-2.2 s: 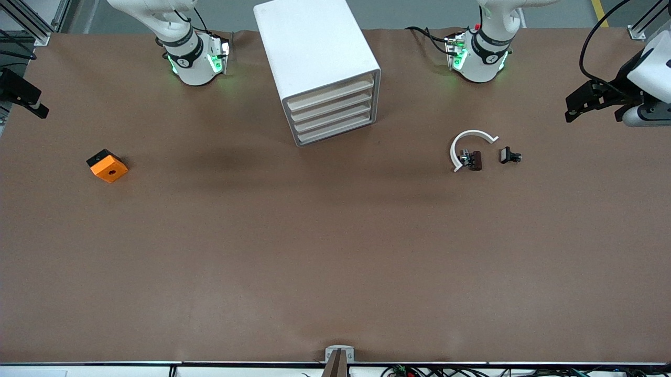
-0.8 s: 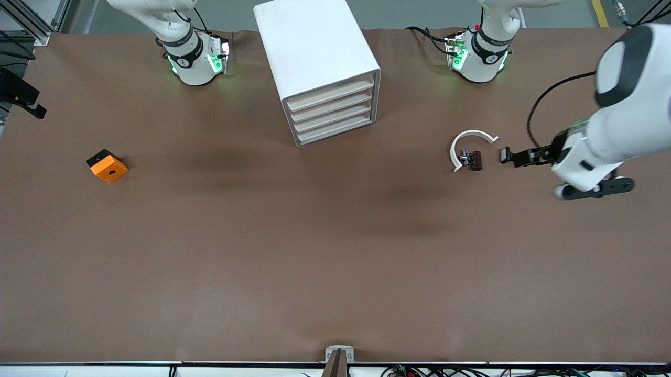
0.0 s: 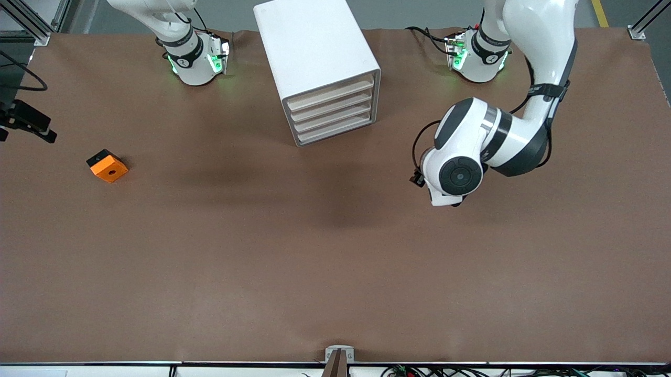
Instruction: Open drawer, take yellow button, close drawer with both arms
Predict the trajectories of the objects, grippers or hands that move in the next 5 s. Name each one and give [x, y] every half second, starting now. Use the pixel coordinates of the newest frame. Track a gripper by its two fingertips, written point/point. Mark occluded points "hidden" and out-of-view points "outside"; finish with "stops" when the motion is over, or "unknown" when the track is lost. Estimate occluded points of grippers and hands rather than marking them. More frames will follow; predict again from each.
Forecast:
white cabinet drawer: [320, 57] [320, 57] [320, 57] [320, 57] [320, 57] [320, 57] [320, 58] [321, 60] [324, 72] [328, 84] [331, 92]
yellow push button with black body: hidden hidden hidden hidden hidden hidden hidden [349, 79] [353, 87] [358, 96] [360, 103]
robot's left gripper: [418, 170]/[438, 144] [391, 159]/[394, 129] [361, 141]/[361, 114] [342, 122]/[341, 97] [334, 114]/[333, 92] [330, 101]/[329, 88] [329, 95]/[329, 92] [331, 96]/[330, 94] [338, 109]/[338, 107] [340, 118]/[340, 115] [342, 133]/[341, 129]
robot's right gripper: [8, 137]/[53, 139] [27, 154]/[70, 155] [42, 166]/[82, 168] [40, 166]/[81, 167] [40, 166]/[81, 167] [40, 166]/[81, 167] [40, 166]/[81, 167] [41, 166]/[81, 167] [44, 165]/[84, 169] [74, 161]/[110, 172] [136, 148]/[169, 166]

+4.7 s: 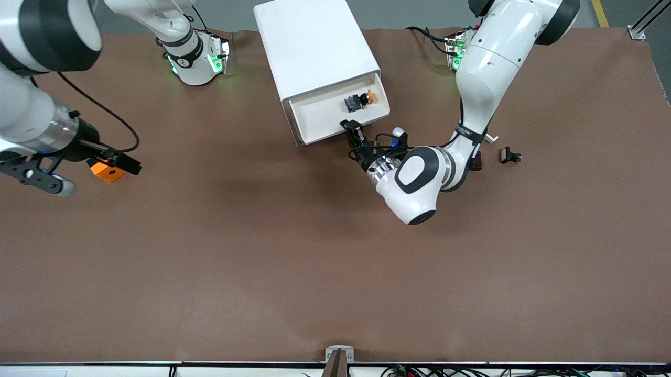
yellow push button with black body: [360, 102] [360, 104] [360, 107] [360, 109] [360, 109] [360, 109] [360, 109] [360, 109] [360, 109] [359, 110] [352, 119]
robot's left gripper: [342, 124]/[342, 121] [344, 147]/[341, 134] [354, 169]/[351, 145] [401, 196]/[405, 165] [423, 204]/[435, 173] [436, 203]/[465, 186] [448, 199]/[483, 196] [447, 198]/[482, 197] [432, 189]/[468, 188] [427, 188]/[462, 183] [396, 184]/[428, 176]
robot's right gripper: [103, 155]/[138, 170] [162, 138]/[195, 158] [211, 115]/[240, 139] [259, 93]/[282, 121] [303, 99]/[320, 128] [328, 101]/[343, 129] [336, 100]/[351, 128] [343, 98]/[359, 125] [347, 101]/[361, 125] [352, 108]/[359, 120] [353, 115]/[361, 127]

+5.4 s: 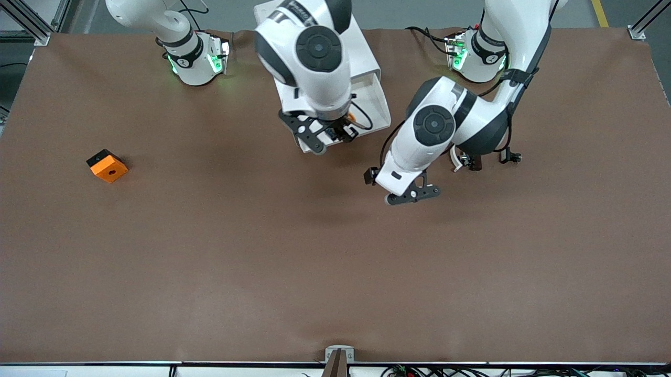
white cabinet drawer: [332, 99] [332, 99] [332, 99] [332, 99] [330, 93] [326, 78] [321, 61] stops
yellow push button with black body: [347, 126] [261, 144] [187, 168] [139, 190] [116, 200] [119, 206] [131, 212] [142, 216] [146, 218] stops
robot's left gripper: [374, 183]/[405, 177] [369, 164]/[400, 160] [354, 149]/[385, 147] [350, 146]/[380, 141] [342, 139]/[372, 133] [337, 129]/[366, 123] [325, 110]/[354, 103] [322, 105]/[350, 97] [349, 143]/[378, 128] [408, 184]/[438, 169] [456, 200]/[490, 189]
robot's right gripper: [331, 125]/[342, 136] [250, 149]/[265, 155] [170, 179]/[187, 182] [129, 196]/[145, 198] [106, 207]/[120, 208] [110, 212]/[124, 213] [123, 218]/[136, 219] [135, 222]/[148, 223] [138, 224]/[150, 225] [141, 225]/[154, 225] [139, 224]/[156, 225]

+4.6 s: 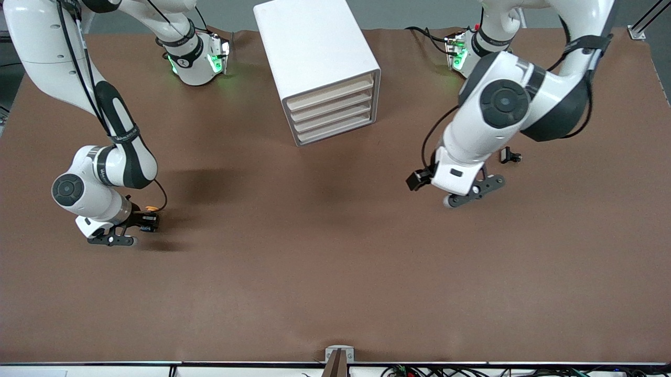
robot's left gripper: [416, 187]/[447, 174] [464, 199]/[498, 188] [530, 184]/[570, 176] [571, 144]/[614, 141] [574, 119]/[619, 116] [575, 109]/[621, 106] [567, 110]/[612, 107] [561, 113]/[607, 110] [559, 112]/[604, 109] [560, 114]/[605, 111] [562, 117]/[607, 114]
robot's right gripper: [142, 225]/[154, 225] [137, 225]/[157, 226] [124, 229]/[152, 231] [100, 218]/[131, 220] [70, 194]/[106, 197] [61, 176]/[100, 177] [59, 176]/[99, 177] [35, 164]/[78, 165] [27, 158]/[71, 159] [11, 142]/[56, 144] [5, 123]/[51, 125]

